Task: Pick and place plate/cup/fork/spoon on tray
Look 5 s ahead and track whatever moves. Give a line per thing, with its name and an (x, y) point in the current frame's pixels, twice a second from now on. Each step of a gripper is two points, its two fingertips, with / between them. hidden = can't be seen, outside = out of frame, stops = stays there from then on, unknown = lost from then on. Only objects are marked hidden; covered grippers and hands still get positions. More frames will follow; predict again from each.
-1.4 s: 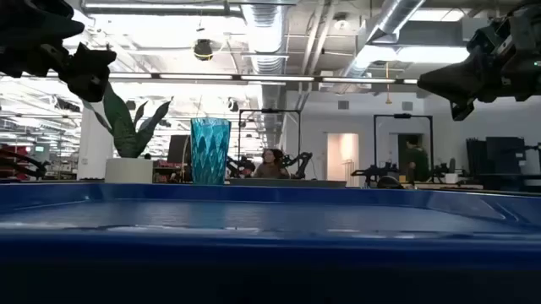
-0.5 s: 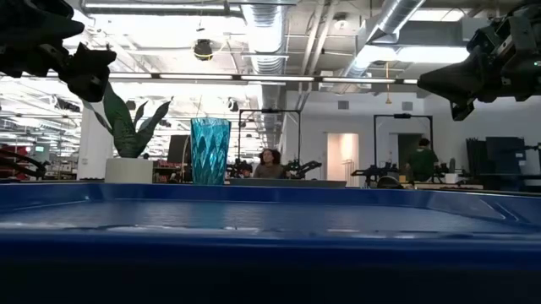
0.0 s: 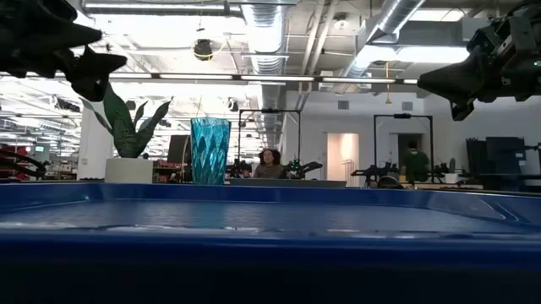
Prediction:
robot's left gripper: (125, 60)/(103, 39) (136, 70)/(126, 53) (139, 77)/(139, 58) (148, 32)/(149, 6) (191, 38)/(208, 24) (227, 75)/(242, 71) (268, 107)/(280, 105) (308, 132)/(314, 134) (318, 130)/(325, 133) (293, 170)/(297, 179) (299, 163)/(304, 170)
robot's right gripper: (419, 80)/(417, 85) (419, 78)/(417, 83) (419, 68)/(416, 75) (416, 71)/(415, 78) (412, 85)/(413, 94) (411, 87)/(412, 104) stops

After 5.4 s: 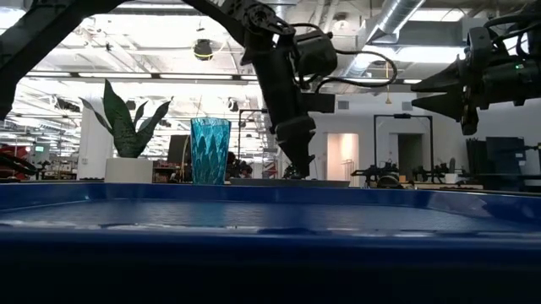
blue-gray plate: (290, 184) (290, 184) (295, 178) (297, 155) (276, 92) (177, 59) (128, 106) (131, 106) (129, 137) (128, 168) (127, 187)
robot's left gripper: (303, 169)/(307, 177) (290, 195)/(291, 202) (296, 191)/(296, 191) (326, 145)/(326, 145) (285, 64)/(285, 64) outside (83, 90)/(83, 90) (13, 101)/(4, 99) (2, 75)/outside outside (193, 47)/(195, 48)
robot's right gripper: (411, 89)/(412, 103) (411, 88)/(412, 103) (411, 88)/(412, 103) (411, 88)/(412, 103) (411, 88)/(412, 103) (410, 91)/(411, 106) (408, 106)/(410, 119) (407, 113)/(410, 126) stops

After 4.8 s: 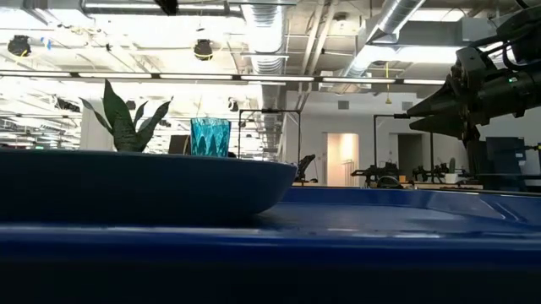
blue-gray plate: (127, 187) (127, 187) (127, 187) (127, 187) (127, 187) (128, 187) (129, 187) (131, 187) (142, 183) stops
teal faceted cup: (210, 153) (210, 153) (210, 153) (208, 152) (202, 150) (180, 140) (154, 129) (129, 118) (130, 116) (134, 120) (127, 125)
robot's left gripper: (176, 21)/(178, 18) (214, 66)/(215, 64) (219, 104)/(218, 103) (205, 128)/(204, 127) (201, 135)/(201, 136) (187, 70)/(187, 69) (139, 75)/(139, 75) (119, 80)/(119, 80) (116, 84)/(116, 84) (129, 90)/(129, 90) (119, 93)/(118, 93)

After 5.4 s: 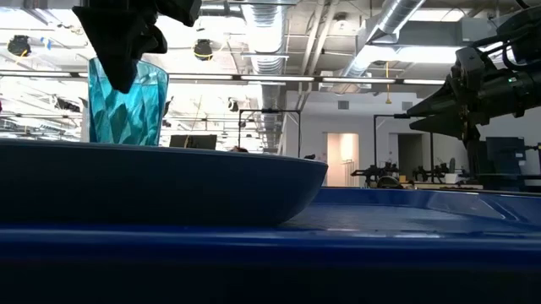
teal faceted cup: (127, 126) (137, 127) (143, 127) stops
robot's left gripper: (127, 95)/(122, 92) (154, 92)/(148, 88) (183, 66)/(181, 59) outside outside outside outside outside outside (275, 36)/(290, 21) (288, 47)/(304, 29)
robot's right gripper: (407, 113)/(410, 126) (407, 113)/(410, 126) (410, 142)/(419, 153) (396, 136)/(409, 142) (424, 192)/(438, 191) (402, 185)/(415, 186) (383, 192)/(394, 194) (413, 201)/(415, 201) (423, 179)/(423, 179) (415, 113)/(415, 113) (387, 69)/(387, 69)

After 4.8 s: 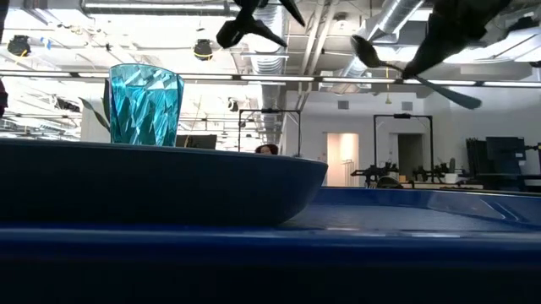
spoon with teal handle: (412, 75) (387, 65) (363, 55) (347, 47) (342, 44) (341, 43) (340, 42) (340, 59) (358, 101) (381, 151) (399, 176)
robot's left gripper: (289, 44)/(304, 26) (292, 44)/(306, 25) (288, 47)/(304, 28) (294, 41)/(309, 21) (297, 37)/(308, 21) (301, 31)/(302, 29) (301, 32)/(301, 32) (287, 46)/(287, 46) (303, 74)/(303, 74) (339, 106)/(339, 106) (349, 125)/(349, 125)
robot's right gripper: (401, 73)/(401, 73) (370, 72)/(370, 72) (353, 52)/(353, 52) (347, 49)/(347, 49) (344, 45)/(344, 45) (345, 44)/(345, 44) (343, 65)/(347, 53) (442, 45)/(432, 51) outside outside outside

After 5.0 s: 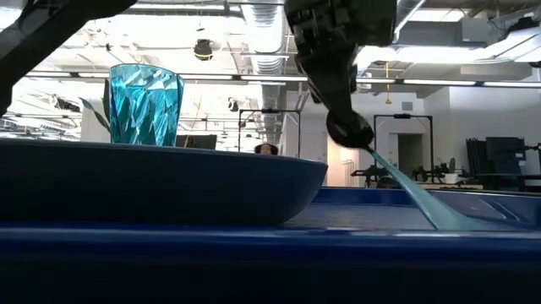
spoon with teal handle: (399, 176) (410, 185) (420, 194) (429, 201) (425, 206) (418, 211) (422, 212) (437, 215) (442, 215) stops
blue tray: (270, 225) (270, 225) (270, 225) (270, 225) (270, 225) (270, 225) (272, 227) (277, 236) (280, 241) stops
robot's left gripper: (349, 125)/(349, 125) (353, 144)/(353, 144) (339, 152)/(339, 152) (342, 169)/(342, 169) (349, 166)/(342, 166) (323, 21)/(322, 5) outside outside outside outside outside
robot's right gripper: outside outside outside outside outside (538, 100)/(526, 106) (476, 202)/(476, 202) (526, 220)/(525, 220) (458, 199)/(458, 199) (486, 164)/(484, 165) (436, 191)/(434, 192)

